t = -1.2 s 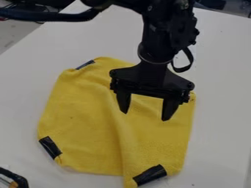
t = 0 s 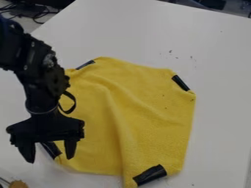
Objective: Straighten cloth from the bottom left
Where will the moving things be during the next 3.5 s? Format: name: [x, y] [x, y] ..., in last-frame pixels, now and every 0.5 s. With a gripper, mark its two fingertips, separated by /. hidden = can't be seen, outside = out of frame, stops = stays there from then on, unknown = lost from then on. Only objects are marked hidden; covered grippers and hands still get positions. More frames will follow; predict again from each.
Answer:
yellow cloth with taped corners: [116, 121] [116, 121] [115, 123] [98, 126] [89, 126] [85, 125] [82, 124] [82, 124]
black robot gripper: [32, 163]/[69, 159] [42, 170]/[69, 166] [43, 165]/[55, 165] [12, 146]/[18, 147] [2, 137]/[9, 138] [1, 132]/[11, 134] [0, 121]/[11, 124] [0, 105]/[10, 110]

